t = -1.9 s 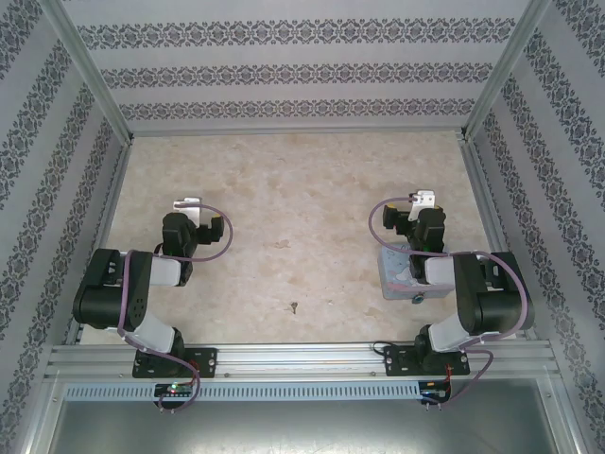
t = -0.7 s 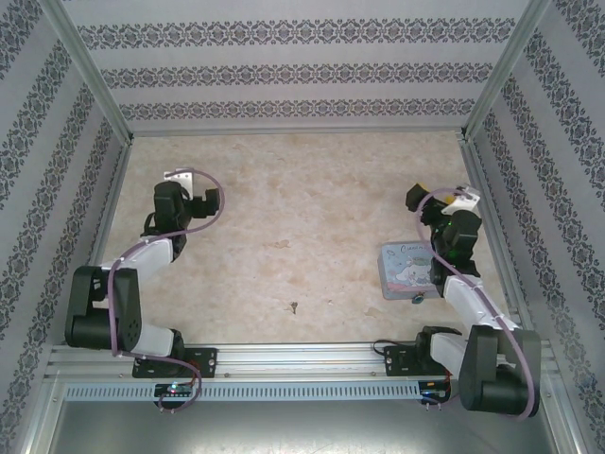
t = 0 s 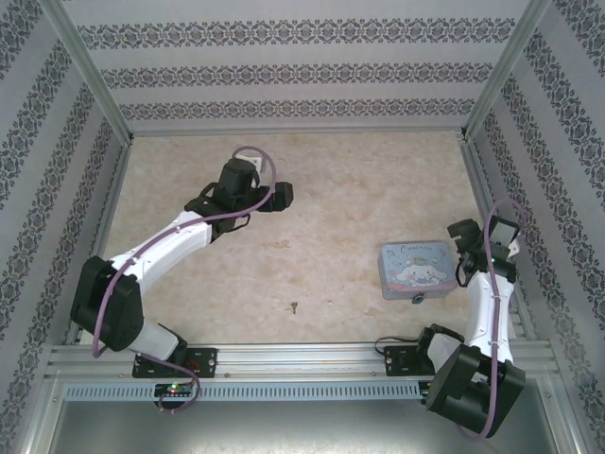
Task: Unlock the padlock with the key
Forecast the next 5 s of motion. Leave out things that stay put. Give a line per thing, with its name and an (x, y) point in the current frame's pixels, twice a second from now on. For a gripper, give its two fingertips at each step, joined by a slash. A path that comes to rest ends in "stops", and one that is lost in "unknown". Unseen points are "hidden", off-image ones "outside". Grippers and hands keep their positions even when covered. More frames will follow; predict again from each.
light blue cartoon tin box: (417, 270) (386, 261) (359, 250) (332, 239) (310, 230) stops
small teal padlock: (418, 299) (381, 288) (354, 276) (326, 264) (305, 255) (306, 255) (307, 256) (307, 256) (307, 256) (307, 256) hidden
robot's left gripper: (256, 190)/(288, 190) (267, 197)/(298, 197) (267, 210)/(297, 208) (262, 213)/(292, 210) (269, 223)/(297, 218) (277, 227)/(305, 221) (276, 230)/(304, 224) (269, 205)/(299, 201) (258, 209)/(289, 204) (226, 218)/(256, 209) (224, 217)/(253, 206)
robot's right gripper: (459, 231)/(472, 263) (404, 246)/(421, 274) (328, 222)/(355, 240) (344, 212)/(368, 232) (328, 204)/(348, 226) (323, 198)/(341, 222) (327, 196)/(345, 220) (374, 191)/(388, 218) (370, 198)/(384, 221) (316, 272)/(341, 273) (292, 299)/(311, 295)

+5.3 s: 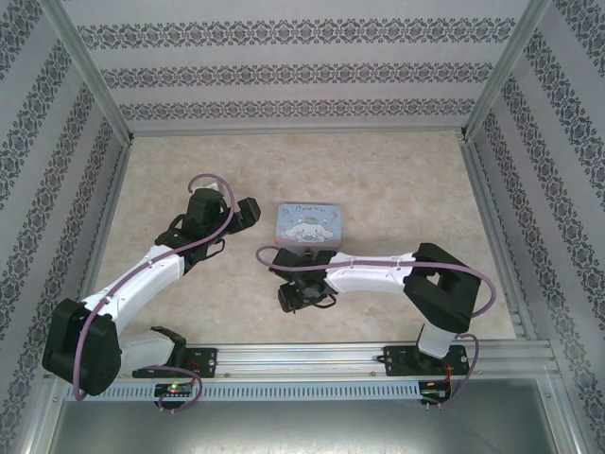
small metal key: (294, 306) (294, 306) hidden hidden hidden hidden hidden hidden hidden hidden (310, 225)
robot's left gripper: (225, 218)/(254, 207) (226, 218)/(254, 207) (227, 219)/(255, 208) (228, 220)/(255, 209) (228, 220)/(256, 208) (228, 220)/(256, 209) (242, 228)/(265, 213) (270, 234)/(284, 210) (302, 233)/(306, 209) (319, 217)/(318, 198) (319, 214)/(318, 197)
robot's right gripper: (288, 303)/(303, 298) (296, 302)/(297, 301) (312, 287)/(327, 285) (314, 292)/(335, 289) (319, 300)/(319, 300) (307, 292)/(308, 292) (313, 285)/(313, 285) (310, 248)/(311, 249) (306, 225)/(306, 225) (306, 226)/(306, 227) (313, 224)/(314, 225)

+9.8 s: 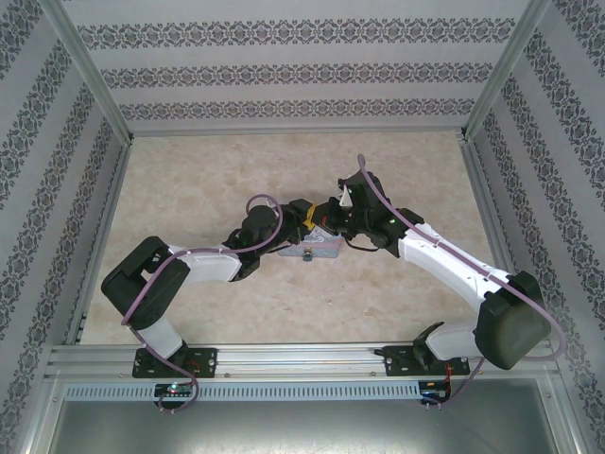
small metal key: (309, 218) (314, 219) (314, 219) (314, 219) (318, 212) (323, 206) (324, 203) (322, 204) stops
robot's left gripper: (317, 212)/(316, 205) (316, 211)/(316, 205) (315, 211)/(315, 208) (314, 210)/(314, 210) (318, 204)/(318, 204) (324, 197)/(324, 197) stops
robot's right gripper: (311, 218)/(312, 219) (316, 219)/(317, 219) (316, 219)/(317, 220) (315, 214)/(328, 224) (339, 205)/(355, 222) (335, 204)/(340, 210) (326, 204)/(330, 210) (321, 207)/(325, 211) stops

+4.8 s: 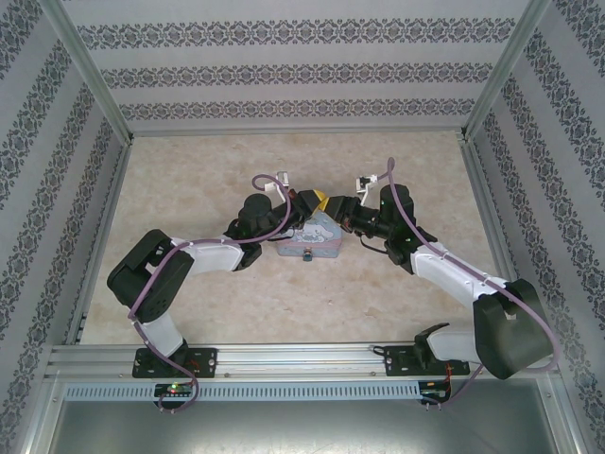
small metal key: (320, 206) (320, 206) (319, 209) (316, 215) (311, 221) (306, 222) (303, 222) (302, 221) (305, 219) (308, 216) (313, 202)
robot's left gripper: (324, 196)/(324, 196) (324, 197)/(324, 197) (319, 205)/(324, 194) (307, 209)/(317, 194) (306, 224)/(313, 210) (308, 224)/(314, 212) (310, 221)/(313, 214) (313, 215)/(313, 215) (314, 213)/(314, 212) (311, 204)/(311, 204) (313, 191)/(313, 191)
robot's right gripper: (320, 205)/(324, 210) (320, 207)/(321, 208) (321, 210)/(322, 210) (321, 214)/(322, 214) (319, 221)/(320, 220) (316, 219)/(316, 219) (313, 220)/(313, 220) (312, 221)/(313, 220) (311, 214)/(345, 202) (345, 195)/(375, 203) (333, 197)/(352, 212)

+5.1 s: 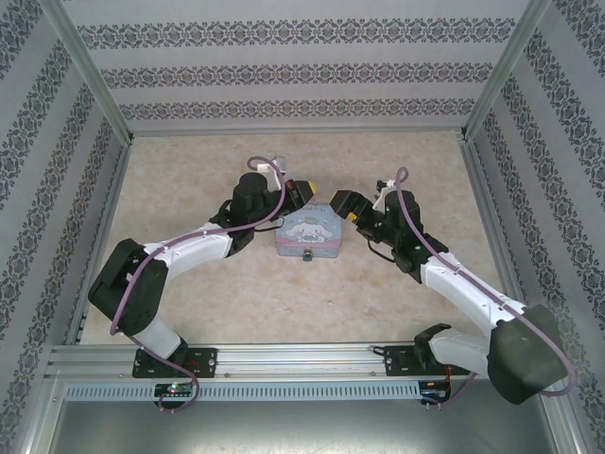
small metal key: (314, 199) (317, 194) (317, 191) (317, 192) (317, 192) (317, 193) (317, 193) (317, 195) (320, 203) (323, 215) (326, 226)
robot's left gripper: (314, 187)/(315, 187) (317, 180)/(317, 180) (316, 176)/(316, 176) (316, 176)/(316, 176) (316, 177)/(316, 177) (316, 178)/(316, 177) (316, 178)/(316, 177) (316, 177)/(316, 177) (314, 181)/(316, 178) (278, 203)/(292, 198) (280, 258)/(300, 259)
robot's right gripper: (332, 198)/(349, 213) (331, 186)/(336, 194) (326, 182)/(329, 188) (320, 184)/(322, 189) (317, 184)/(318, 188) (316, 185)/(317, 187) (317, 188)/(318, 190) (317, 188)/(317, 189) (317, 192)/(317, 193) (325, 209)/(326, 210) (329, 222)/(329, 223)

